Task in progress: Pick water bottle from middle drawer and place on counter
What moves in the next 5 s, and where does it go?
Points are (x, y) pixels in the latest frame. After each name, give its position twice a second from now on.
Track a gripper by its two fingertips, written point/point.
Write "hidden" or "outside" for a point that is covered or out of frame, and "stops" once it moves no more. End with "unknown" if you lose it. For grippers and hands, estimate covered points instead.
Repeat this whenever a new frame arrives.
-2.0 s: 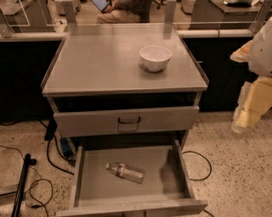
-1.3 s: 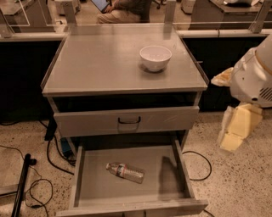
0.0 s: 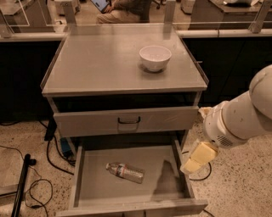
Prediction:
yellow-fingered robot gripper: (184, 171)/(199, 110) (173, 177)/(188, 116) (155, 185)/(170, 127) (145, 189)/(160, 135) (143, 189)/(157, 140) (140, 189)/(154, 143) (138, 189)/(152, 145) (136, 189)/(150, 148) (134, 192)/(146, 152) (133, 193)/(143, 155) (132, 194)/(141, 157)

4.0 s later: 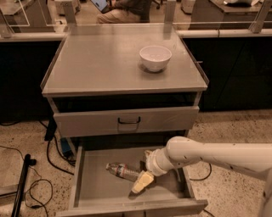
clear plastic water bottle: (126, 172) (126, 172) (126, 172) (126, 172) (126, 172) (126, 172) (125, 172) (125, 172) (125, 167) (126, 161) (129, 151)
yellow-fingered robot gripper: (134, 192)/(146, 152) (133, 193)/(143, 155) (132, 194)/(141, 157) (131, 194)/(141, 158) (130, 195)/(140, 160) (130, 188)/(137, 165) (130, 183)/(134, 169) (130, 182)/(135, 168) (132, 178)/(135, 163) (134, 172)/(137, 156) (139, 162)/(141, 145)

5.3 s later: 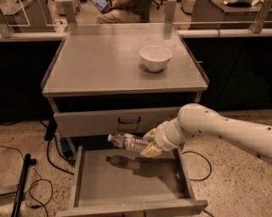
clear plastic water bottle: (130, 143) (133, 133) (134, 128) (134, 115) (133, 103) (128, 94) (122, 90) (111, 76) (106, 65) (105, 62) (103, 63)
yellow-fingered robot gripper: (142, 154)/(144, 137) (146, 145)/(147, 127) (147, 139)/(148, 121) (148, 127)/(149, 108) (148, 114)/(149, 95) (143, 105)/(144, 85) (137, 100)/(137, 81) (126, 87)/(127, 67) (121, 77)/(122, 57) (118, 75)/(122, 56) (115, 75)/(119, 57)

